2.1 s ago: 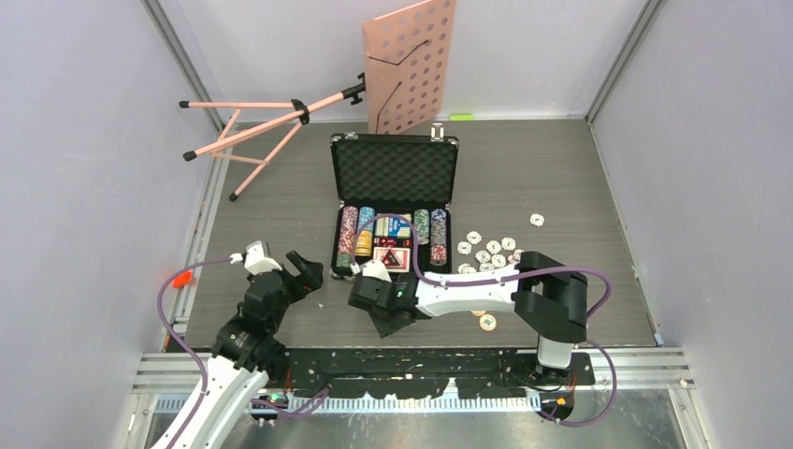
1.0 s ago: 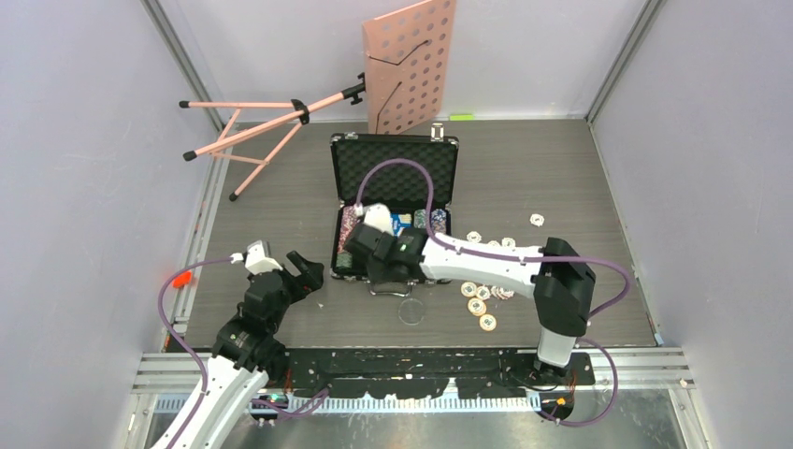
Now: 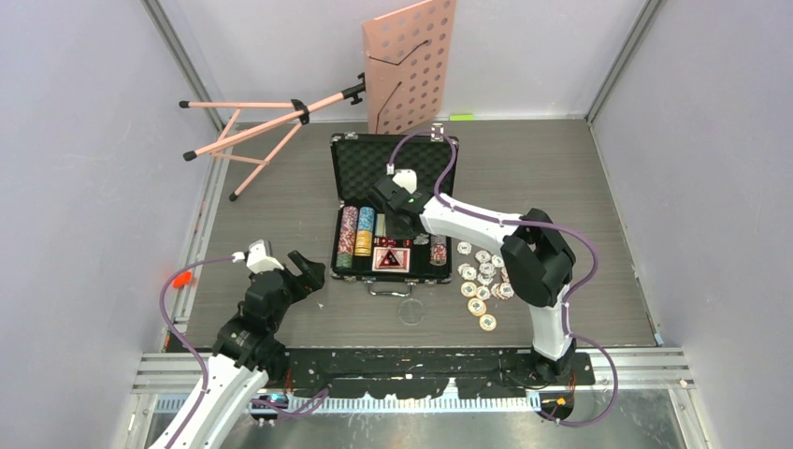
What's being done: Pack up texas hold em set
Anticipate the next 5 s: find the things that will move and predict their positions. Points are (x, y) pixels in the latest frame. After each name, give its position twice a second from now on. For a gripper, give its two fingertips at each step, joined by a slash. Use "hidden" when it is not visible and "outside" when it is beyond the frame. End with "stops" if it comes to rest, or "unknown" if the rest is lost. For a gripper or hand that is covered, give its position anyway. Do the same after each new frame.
clear round dealer button: (411, 311) (411, 311) (411, 311) (411, 311) (411, 311) (411, 311) (411, 309) (410, 307) hidden (395, 226) (395, 226)
right gripper: (390, 238)/(413, 238) (390, 241)/(411, 242) (390, 242)/(412, 243) (389, 243)/(413, 244) (395, 259)/(428, 258) (388, 310)/(433, 303) (389, 311)/(434, 305) (390, 312)/(435, 306) (387, 260)/(423, 258) (380, 225)/(412, 227) (388, 227)/(420, 229)

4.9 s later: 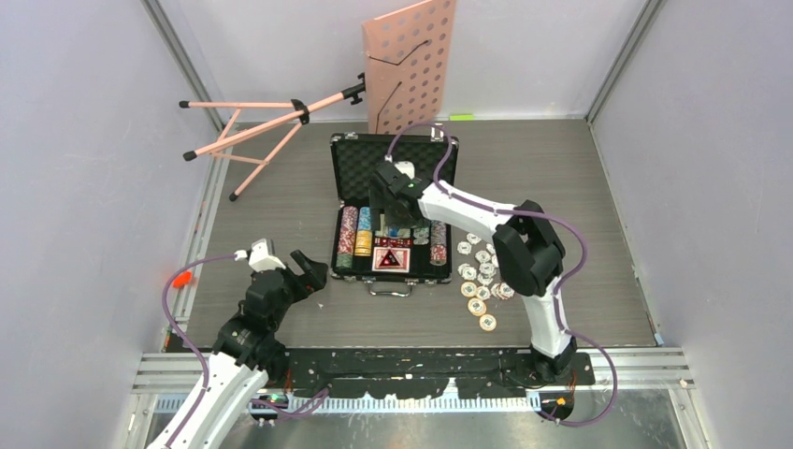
left gripper: (295, 252)/(327, 267) (303, 253)/(332, 269) (308, 254)/(337, 272) (310, 249)/(343, 270) (254, 194)/(325, 205) (274, 183)/(343, 197) (304, 182)/(363, 205) (352, 207)/(390, 244) (386, 235)/(410, 272) (389, 243)/(409, 281) (383, 248)/(403, 284)
right gripper: (377, 223)/(410, 224) (443, 243)/(467, 250) (469, 264)/(497, 276) (473, 256)/(504, 273) (470, 247)/(505, 273) (471, 247)/(506, 273) (472, 247)/(507, 273) (472, 248)/(506, 275) (474, 254)/(502, 277) (477, 257)/(498, 273) (470, 242)/(503, 264)

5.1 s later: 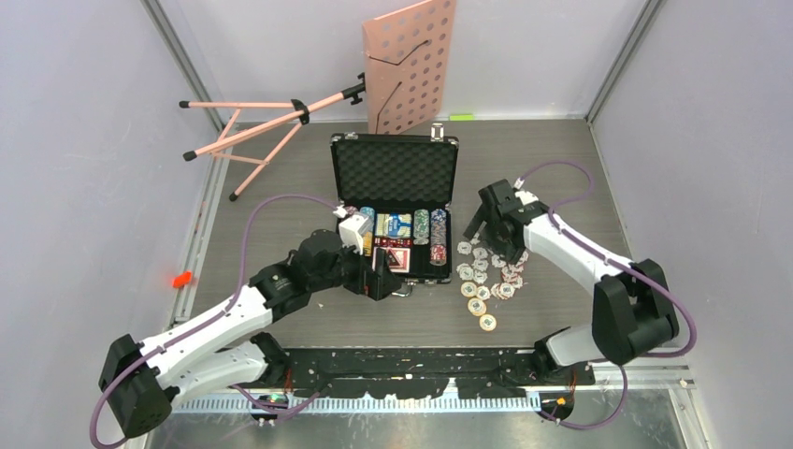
left gripper: (380, 249)/(401, 284) (363, 270)/(379, 295) (347, 274)/(367, 290) stops
right gripper: (467, 236)/(506, 260) (471, 242)/(507, 273) (478, 239)/(504, 275) (478, 247)/(498, 271) (481, 249)/(494, 266) (482, 255)/(497, 269) (480, 261)/(496, 276) (482, 265)/(507, 289) (487, 275)/(508, 293) (491, 279)/(510, 295) (496, 281)/(514, 296)

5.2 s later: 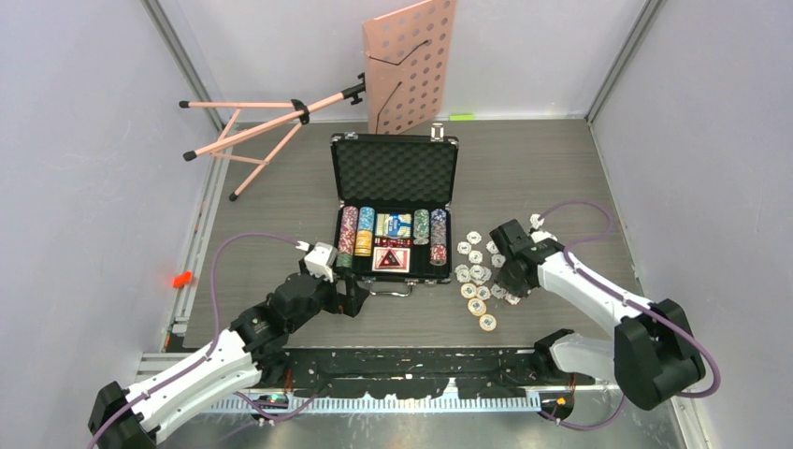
white poker chip: (498, 290) (498, 290) (498, 290) (500, 290) (504, 289) (517, 302) (528, 315) stops
left gripper: (349, 277)/(369, 293) (349, 277)/(369, 293) (349, 277)/(369, 293) (349, 277)/(369, 293) (349, 277)/(369, 293) (349, 277)/(369, 293) (351, 277)/(370, 293) (368, 279)/(384, 298) (410, 284)/(416, 308) (430, 287)/(430, 311) (460, 292)/(455, 315)
right gripper: (498, 282)/(517, 296) (503, 285)/(523, 301) (495, 279)/(519, 298) (487, 272)/(514, 292) (487, 266)/(510, 285) (482, 259)/(504, 276) (483, 264)/(513, 288) (488, 283)/(523, 310) (481, 298)/(506, 317) (476, 294)/(502, 312) (491, 277)/(511, 297)

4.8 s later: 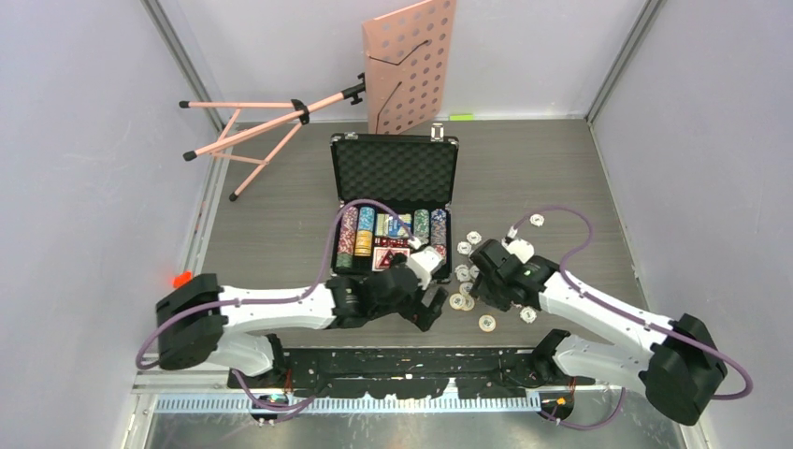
left gripper: (442, 289)/(439, 313) (481, 295)/(474, 319) (497, 294)/(490, 321) (494, 285)/(484, 310) (489, 285)/(478, 309) (470, 289)/(460, 314) (451, 294)/(442, 319) (424, 280)/(414, 303) (416, 280)/(406, 303) (424, 284)/(408, 310) (428, 286)/(413, 313)
right gripper: (472, 291)/(499, 309) (517, 267)/(530, 279) (547, 271)/(555, 254) (545, 272)/(553, 253) (545, 272)/(551, 253) (530, 271)/(537, 255) (515, 270)/(523, 257) (494, 275)/(500, 259) (461, 285)/(466, 258) (428, 293)/(435, 267) (425, 296)/(431, 277)

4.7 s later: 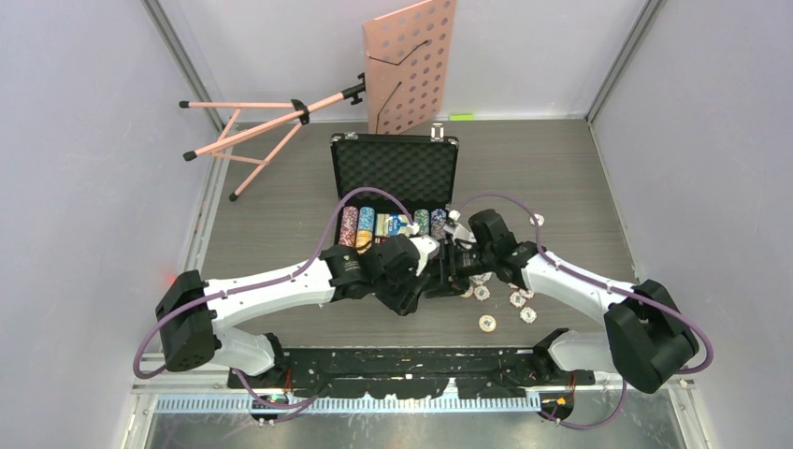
yellow-edged poker chip: hidden hidden hidden (415, 288) (389, 268) hidden hidden hidden hidden hidden (363, 253)
left gripper: (425, 285)/(410, 313) (430, 287)/(414, 313) (431, 287)/(417, 312) (403, 274)/(401, 301) (330, 235)/(342, 267) (324, 251)/(332, 275) (318, 268)/(321, 284) (325, 267)/(328, 281) (334, 264)/(335, 278) (353, 251)/(352, 265) (360, 252)/(359, 264)
right gripper: (425, 294)/(432, 273) (425, 297)/(430, 279) (424, 297)/(428, 283) (414, 285)/(418, 276) (384, 264)/(397, 265) (370, 261)/(383, 265) (355, 258)/(369, 265) (355, 257)/(369, 265) (356, 257)/(370, 264) (364, 250)/(380, 260) (368, 228)/(386, 245)

